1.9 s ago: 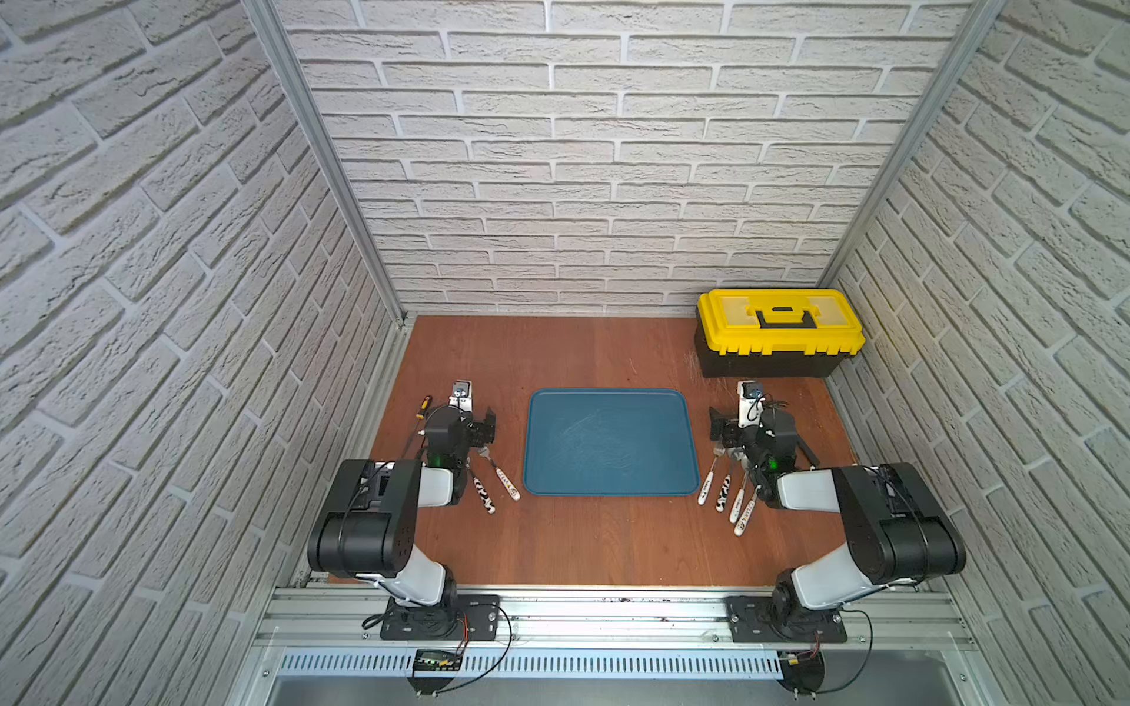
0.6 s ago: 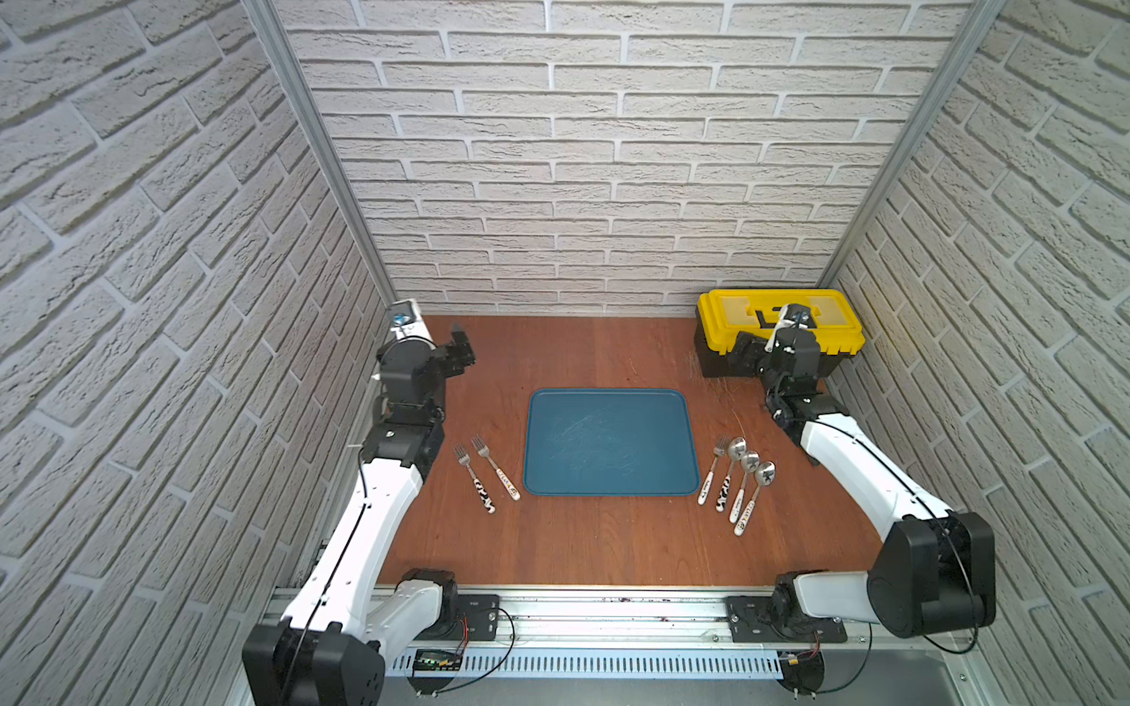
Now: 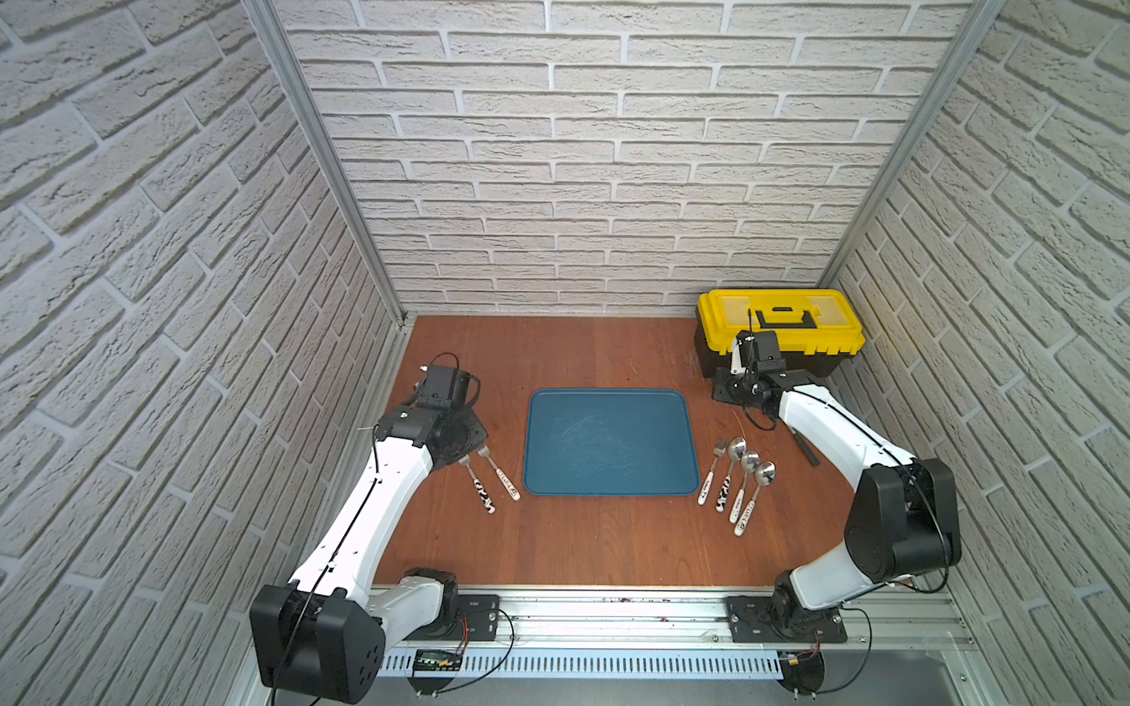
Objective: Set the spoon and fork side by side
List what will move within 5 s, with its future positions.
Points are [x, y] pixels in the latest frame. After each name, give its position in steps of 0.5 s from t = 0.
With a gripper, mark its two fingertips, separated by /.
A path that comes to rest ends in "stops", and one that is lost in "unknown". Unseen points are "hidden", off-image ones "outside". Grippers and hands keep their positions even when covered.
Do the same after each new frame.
fork with black-and-white handle: [477, 480] [477, 480] [477, 480] [477, 480] [477, 482] [477, 482] [477, 480] [498, 448] [538, 441] [551, 443] [551, 449]
robot's left gripper: [460, 443]/[471, 436] [473, 502]/[492, 486] [476, 499]/[494, 488] [478, 510]/[495, 499] [478, 510]/[491, 502] [480, 507]/[487, 503] [476, 506]/[483, 502] [489, 482]/[497, 480] [542, 463]/[549, 462] [553, 464]/[560, 463] [551, 472]/[559, 472]

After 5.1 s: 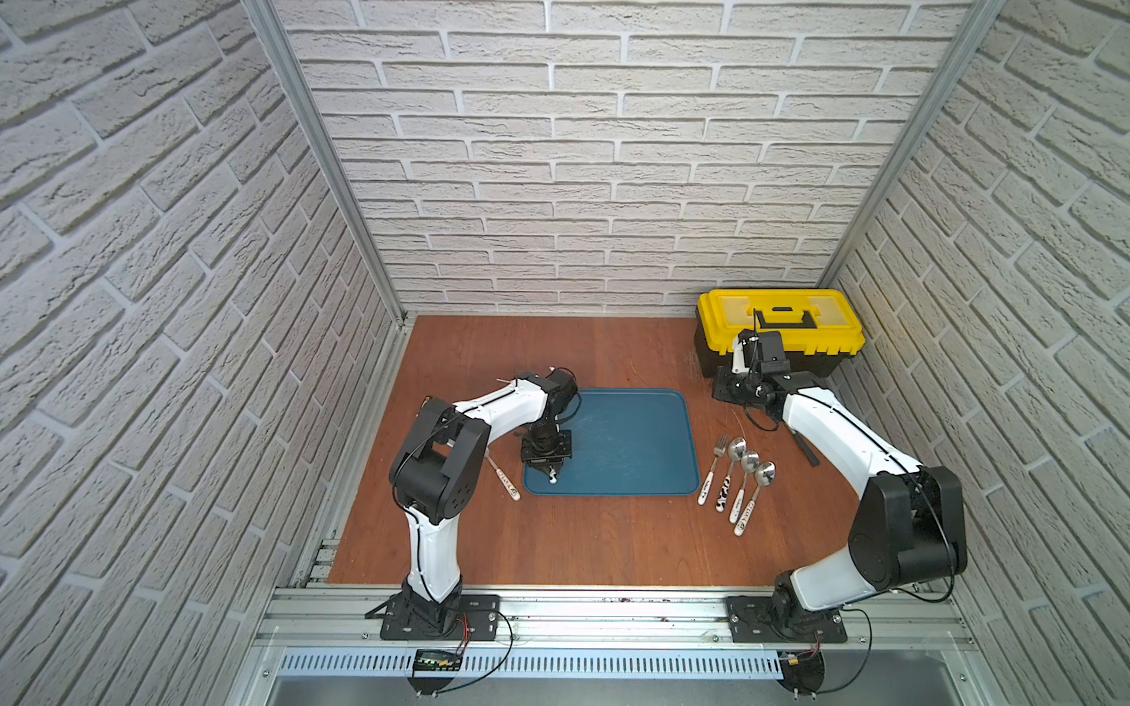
spoon with black-and-white handle: [729, 475] [729, 475] [729, 475] [729, 475] [729, 475] [729, 475] [729, 475] [729, 475] [729, 469] [704, 444] [617, 439]
robot's left gripper: [551, 473]/[558, 472] [547, 472]/[558, 471] [534, 464]/[558, 463] [513, 434]/[545, 430] [522, 431]/[551, 427] [523, 439]/[552, 435] [522, 444]/[550, 440] [521, 443]/[549, 439] [520, 442]/[548, 438] [518, 439]/[546, 434] [484, 433]/[511, 423]
robot's right gripper: [713, 385]/[723, 387] [713, 384]/[723, 387] [716, 386]/[729, 389] [721, 439]/[729, 442] [720, 477]/[731, 482] [724, 491]/[735, 496] [719, 492]/[730, 497] [718, 498]/[725, 501] [721, 493]/[727, 496] [692, 460]/[699, 462] [608, 464]/[614, 464]

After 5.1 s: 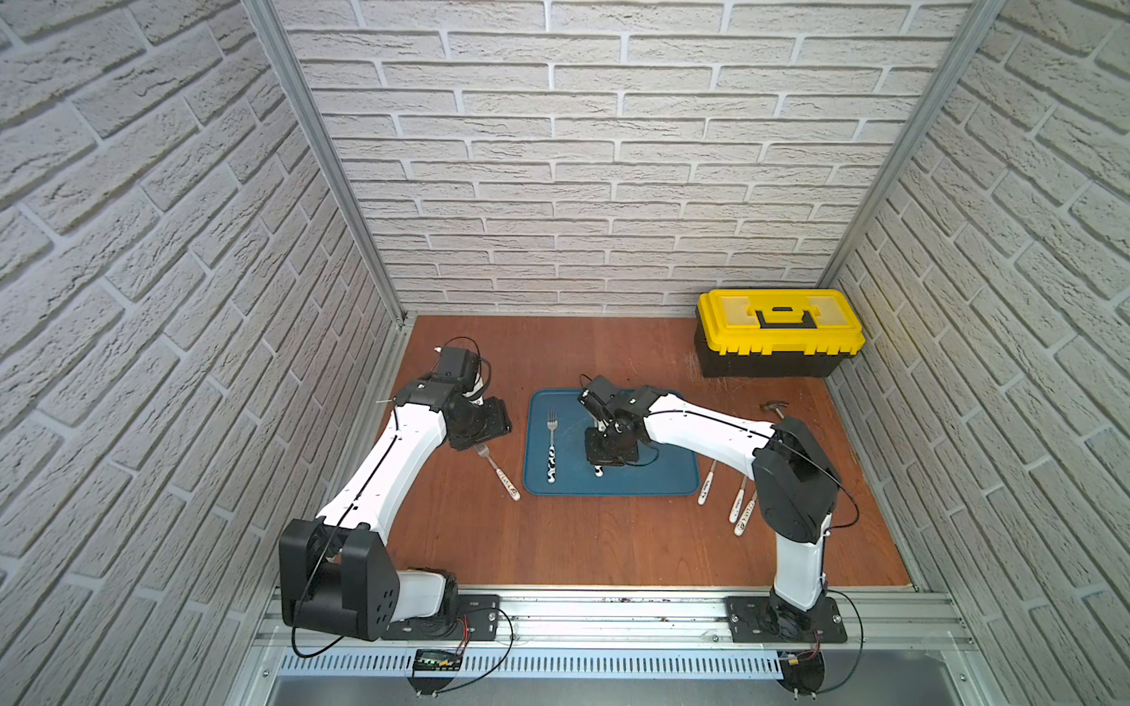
spoon with black-and-white handle: [600, 438] [583, 439] [574, 442] stops
robot's left gripper: [483, 437]/[510, 426] [484, 439]/[510, 428] [485, 439]/[512, 428] [485, 439]/[512, 428] [485, 439]/[512, 428] [484, 439]/[512, 429] [478, 459]/[505, 445] [490, 493]/[516, 477] [496, 497]/[519, 484] [497, 498]/[515, 488] [495, 505]/[508, 499]
robot's right gripper: [596, 461]/[602, 461] [577, 464]/[584, 464] [566, 470]/[573, 470] [566, 467]/[572, 467] [565, 468]/[573, 469] [561, 468]/[573, 469] [577, 453]/[594, 454] [675, 453]/[692, 457] stops

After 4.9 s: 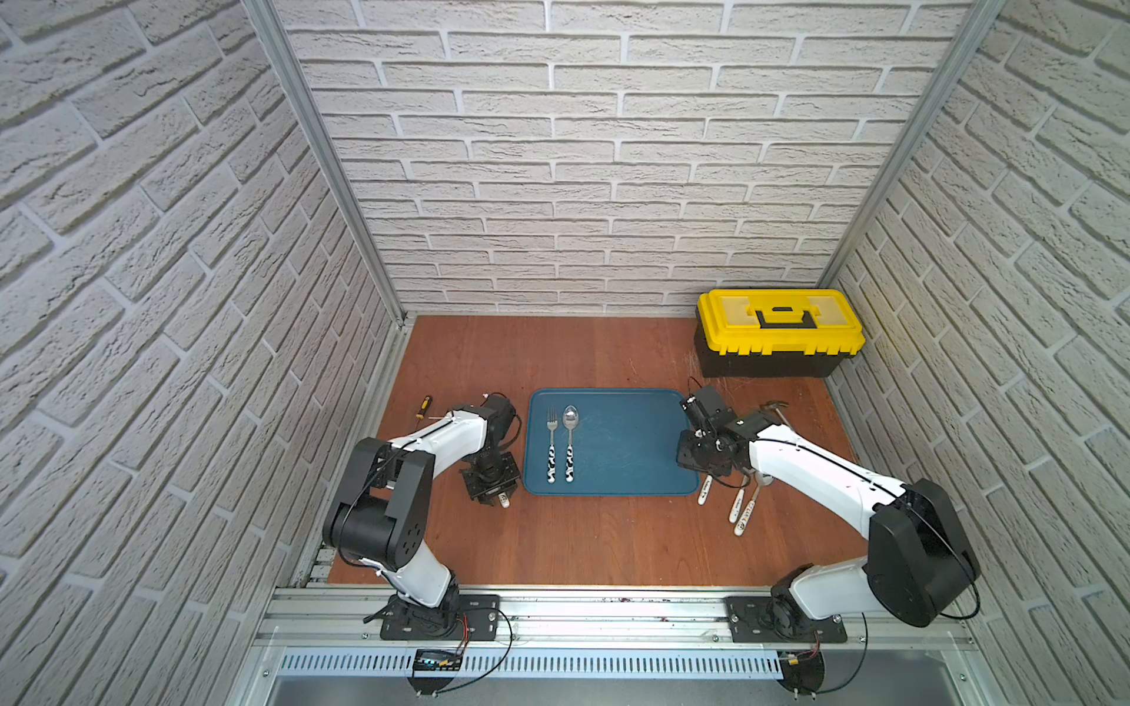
fork with white patterned handle: [494, 475] [492, 476] [499, 465] [536, 442] [574, 436] [595, 441] stops
robot's left gripper: [495, 504]/[509, 498] [492, 505]/[499, 502] [496, 493]/[504, 491] [527, 461]/[535, 460] [584, 461]/[591, 461] [598, 468]/[605, 468] [596, 480]/[604, 480] [597, 479]/[604, 479] [598, 475]/[605, 475] [594, 474]/[606, 473] [585, 459]/[604, 459]
robot's right gripper: [681, 458]/[697, 462] [680, 457]/[695, 461] [679, 457]/[694, 462] [680, 457]/[695, 461] [696, 450]/[711, 455] [704, 455]/[718, 460] [705, 456]/[719, 462] [707, 461]/[721, 467] [706, 464]/[720, 470] [707, 465]/[721, 471] [711, 467]/[729, 474]

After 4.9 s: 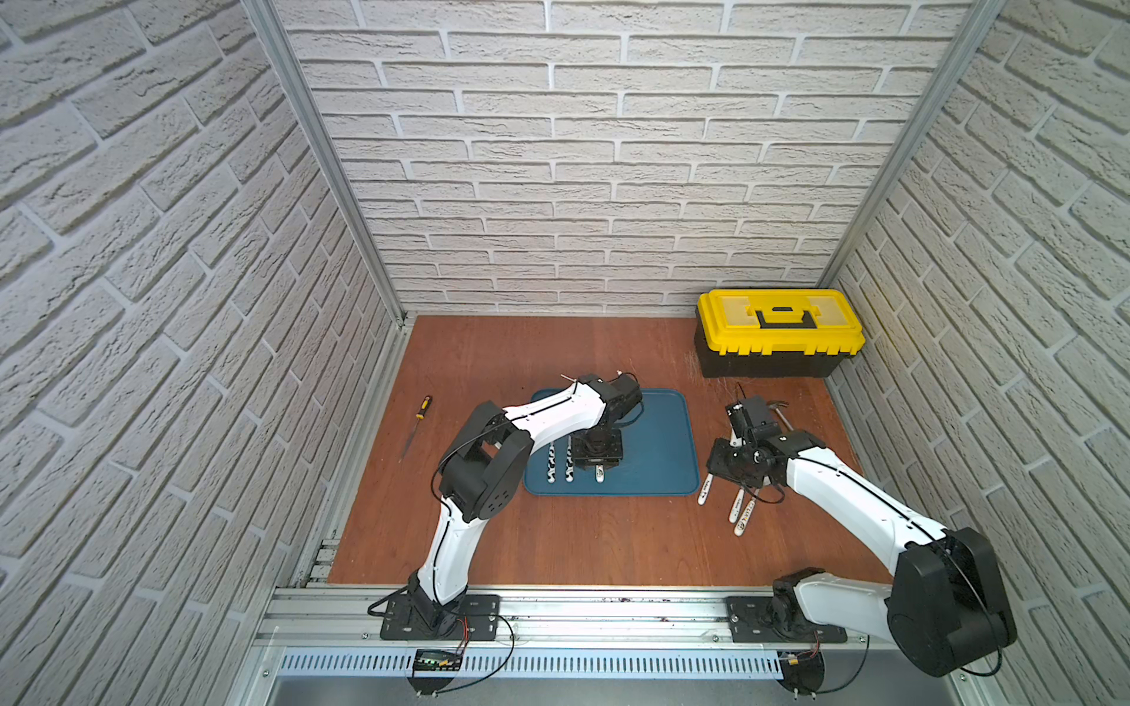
spoon with white patterned handle: [754, 498] [754, 498] [754, 498] [754, 498] [754, 498] [757, 499] [760, 487] [699, 450] [631, 438] [621, 445] [618, 447]
robot's left gripper: [588, 468]/[607, 468] [565, 437]/[588, 437] [554, 445]/[576, 445] [556, 447]/[578, 447] [557, 447]/[578, 447] [557, 448]/[578, 447] [557, 447]/[578, 447] [535, 431]/[556, 428] [520, 433]/[541, 429] stops
robot's right gripper: [708, 464]/[725, 471] [721, 486]/[738, 494] [744, 515]/[760, 525] [739, 520]/[755, 531] [737, 524]/[750, 533] [742, 526]/[748, 531] [751, 516]/[758, 520] [691, 469]/[698, 471] [624, 467]/[631, 468] [616, 474]/[623, 475] [614, 475]/[620, 476]

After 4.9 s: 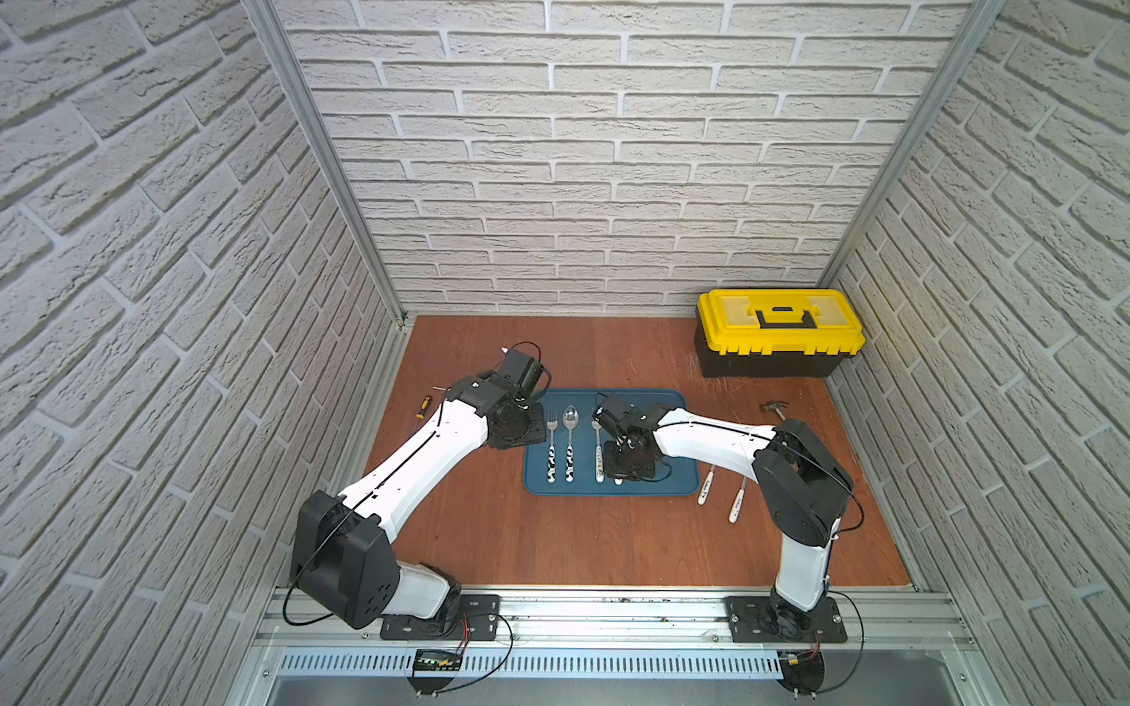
robot's left gripper: [519, 437]/[540, 433] [519, 437]/[540, 433] [521, 438]/[542, 434] [522, 438]/[543, 435] [522, 439]/[544, 435] [585, 423]/[607, 425] [692, 468]/[711, 477] [705, 497]/[724, 508] [707, 478]/[725, 492] stops
robot's right gripper: [614, 475]/[620, 475] [614, 475]/[620, 476] [613, 475]/[619, 475] [612, 474]/[618, 474] [614, 470]/[627, 471] [669, 428]/[685, 432] [772, 446]/[791, 459] [781, 453]/[799, 467] [786, 457]/[804, 472] [779, 456]/[796, 470] [777, 455]/[795, 470]

